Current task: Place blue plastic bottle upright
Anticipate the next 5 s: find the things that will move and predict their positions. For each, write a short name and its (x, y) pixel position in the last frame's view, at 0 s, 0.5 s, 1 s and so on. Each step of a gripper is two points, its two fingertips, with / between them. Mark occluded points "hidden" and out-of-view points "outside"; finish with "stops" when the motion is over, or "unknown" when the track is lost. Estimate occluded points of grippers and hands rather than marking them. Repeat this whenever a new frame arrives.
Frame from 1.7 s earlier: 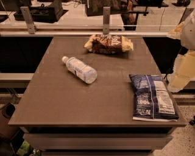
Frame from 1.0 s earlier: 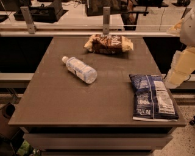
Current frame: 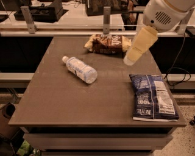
robot gripper with yellow fingers: (127, 64)/(139, 26) (106, 54)/(122, 20) (85, 44)/(105, 15) (73, 47)/(98, 18) (61, 50)/(91, 21) (62, 56)/(92, 29) (62, 63)/(92, 38) (62, 68)/(93, 45) (63, 71)/(97, 50) (63, 74)/(97, 54) (59, 76)/(94, 56)

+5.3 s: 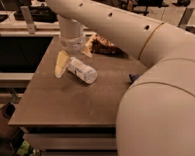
clear plastic bottle with blue label: (80, 70) (78, 71) (76, 73) (73, 73) (72, 73) (79, 68) (87, 60) (92, 53) (92, 44) (86, 36) (80, 32)
robot gripper with yellow fingers: (58, 77)/(91, 57) (62, 78)/(85, 63) (66, 78)/(81, 66) (67, 77)/(78, 67) (67, 77)/(78, 67) (73, 72)/(84, 62) (81, 64)/(92, 55) (86, 58)/(96, 49) (87, 50)/(95, 41) (82, 42)/(89, 34) (76, 39)/(83, 31)

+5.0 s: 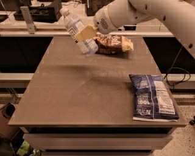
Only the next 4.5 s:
clear plastic bottle with blue label: (80, 32) (77, 35) (75, 39) (77, 44) (78, 48) stops
robot gripper with yellow fingers: (76, 39)/(83, 31) (73, 42)/(81, 33) (72, 45)/(79, 36) (74, 50)/(80, 42) (75, 53)/(82, 45) (76, 55)/(82, 46) (76, 55)/(83, 46) (76, 55)/(83, 46) (75, 57)/(84, 46) (74, 59)/(85, 45)

